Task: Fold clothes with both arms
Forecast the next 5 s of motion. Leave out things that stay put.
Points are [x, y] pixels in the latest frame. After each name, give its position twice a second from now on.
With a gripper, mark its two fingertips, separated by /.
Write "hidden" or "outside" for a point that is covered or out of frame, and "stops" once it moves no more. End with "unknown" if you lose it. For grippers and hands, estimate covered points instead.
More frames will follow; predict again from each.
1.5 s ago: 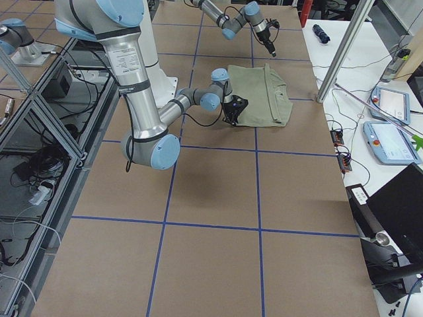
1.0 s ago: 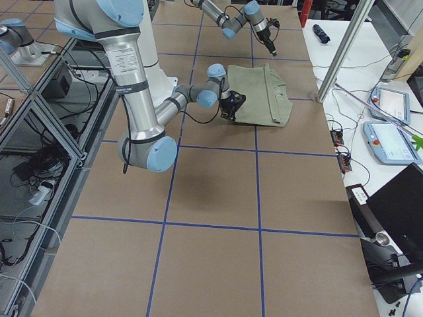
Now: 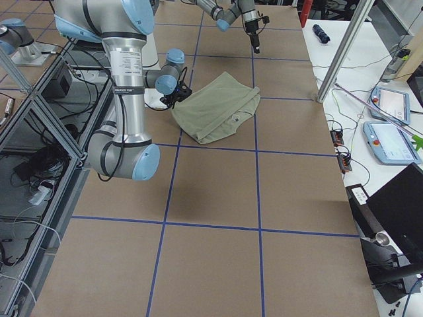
olive green shirt: [217, 108] [213, 109] [209, 110] stops
robot's left gripper: [256, 53]/[258, 54] [249, 53]/[252, 53] [238, 61]/[242, 61] [224, 72]/[229, 74] [219, 74]/[225, 78] [217, 76]/[221, 80] [218, 77]/[222, 79] [223, 75]/[224, 75] [225, 74]/[225, 74] [222, 72]/[224, 75] [219, 74]/[221, 76]
robot's right gripper: [169, 107]/[168, 107] [154, 109]/[148, 112] [179, 99]/[166, 106] [208, 93]/[196, 102] [217, 96]/[206, 106] [219, 98]/[208, 107] stops

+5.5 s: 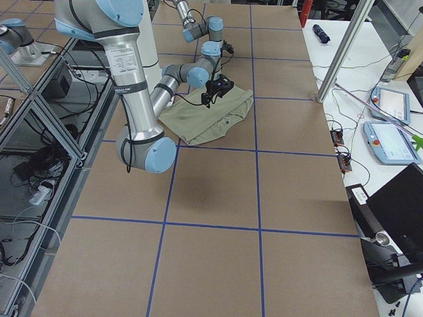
olive green shirt: [208, 110] [215, 107] [223, 103] [235, 98] [243, 94] stops
robot's left gripper: [217, 77]/[217, 77] [225, 73]/[225, 73] [246, 68]/[246, 69] [273, 71]/[273, 71] [281, 73]/[281, 73] [269, 65]/[272, 67] [264, 53]/[266, 54] [262, 47]/[265, 48] stops
robot's right gripper: [220, 98]/[209, 108] [220, 100]/[209, 109] [222, 99]/[211, 108] [228, 94]/[217, 104] [229, 89]/[219, 100] [229, 88]/[221, 99] [219, 90]/[216, 101] [213, 91]/[213, 100] [208, 94]/[210, 101] [204, 96]/[206, 103] [203, 99]/[205, 106]

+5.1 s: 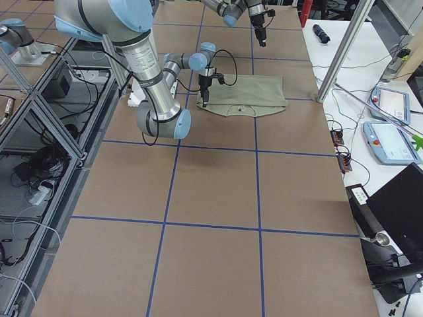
robot's left gripper: [262, 47]/[264, 47] [261, 45]/[264, 46] [261, 44]/[264, 45] [261, 44]/[263, 44] [260, 44]/[263, 44] [260, 43]/[263, 43] [260, 40]/[262, 41] [259, 40]/[262, 41] [259, 40]/[261, 40] [258, 39]/[261, 39] [255, 38]/[259, 38]
robot's right gripper: [202, 101]/[204, 108] [198, 113]/[201, 120] [205, 106]/[208, 113] [226, 102]/[230, 109] [240, 103]/[244, 109] [249, 114]/[255, 121] [257, 107]/[263, 114] [263, 95]/[267, 103] [252, 94]/[250, 104] [229, 94]/[221, 104] [214, 96]/[203, 104]

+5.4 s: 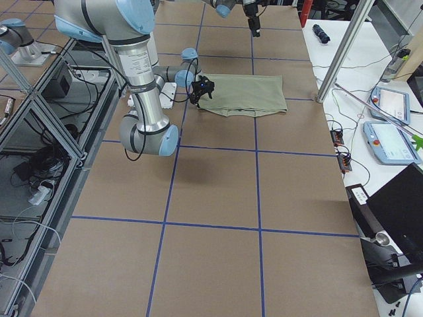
robot's left gripper: [255, 38]/[258, 38] [255, 37]/[258, 37] [255, 36]/[258, 36] [255, 36]/[258, 36] [253, 35]/[256, 35] [249, 37]/[253, 37] [226, 56]/[232, 56] [203, 69]/[209, 70] [199, 73]/[205, 74] [200, 75]/[204, 77] [202, 76]/[202, 76]

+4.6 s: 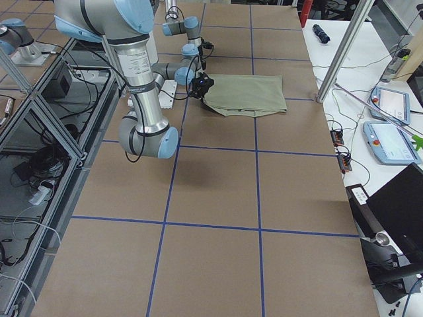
olive green shirt: [243, 94] [242, 94] [235, 93] [228, 93] [229, 94] [233, 94] [236, 94] stops
robot's left gripper: [200, 75]/[204, 77] [202, 76]/[202, 76] [196, 66]/[196, 66] [186, 58]/[187, 58] [204, 53]/[204, 53] [226, 56]/[227, 56] [237, 61]/[237, 61] [257, 60]/[258, 60] [266, 52]/[272, 54] [270, 30]/[269, 34] [268, 7]/[263, 13]
robot's right gripper: [204, 101]/[203, 101] [203, 100]/[202, 101] [197, 97]/[196, 98] [188, 86]/[187, 87] [208, 84]/[207, 85] [229, 88]/[228, 89] [242, 92]/[241, 93] [260, 98]/[257, 101] [284, 114]/[277, 125] [292, 137]/[288, 151] [282, 173]/[283, 193]

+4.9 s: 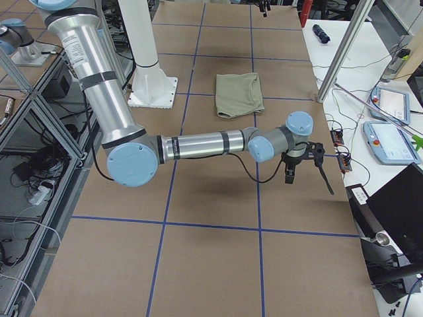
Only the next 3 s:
robot's left gripper: [269, 12]/[266, 18] outside/[259, 6] outside/[253, 3] outside stops
robot's right gripper: [288, 163]/[288, 181] [268, 186]/[271, 207] [256, 178]/[261, 198] [249, 173]/[254, 193] [245, 172]/[250, 192] stops

